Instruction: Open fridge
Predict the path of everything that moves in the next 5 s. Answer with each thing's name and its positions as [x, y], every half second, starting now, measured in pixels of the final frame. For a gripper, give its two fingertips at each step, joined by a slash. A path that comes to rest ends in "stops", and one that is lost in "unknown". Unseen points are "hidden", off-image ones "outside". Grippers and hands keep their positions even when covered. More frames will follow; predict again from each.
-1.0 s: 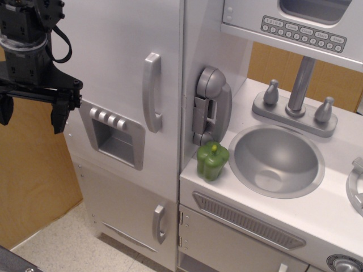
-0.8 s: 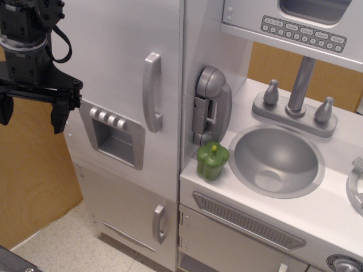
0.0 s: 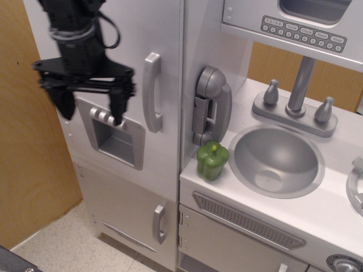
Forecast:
silver upper fridge door: [116, 88] [116, 88] [116, 88] [116, 88] [116, 88] [116, 88] [103, 94] [85, 97] [81, 97] stops
black two-finger gripper: [68, 120]/[118, 125] [98, 117]/[143, 127] [106, 109]/[149, 123] [115, 89]/[155, 101] [123, 82]/[155, 92] [136, 87]/[153, 92] [104, 107]/[118, 113] [54, 138]/[87, 151] [72, 167]/[121, 188] [130, 154]/[178, 169] [129, 113]/[179, 121]

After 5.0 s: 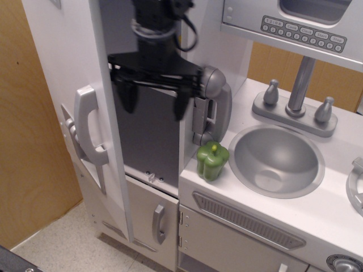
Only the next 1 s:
silver upper fridge door: [81, 97] [52, 113] [30, 128]
black two-finger gripper: [129, 113]/[179, 121] [76, 117]/[130, 125] [15, 124]/[70, 133]

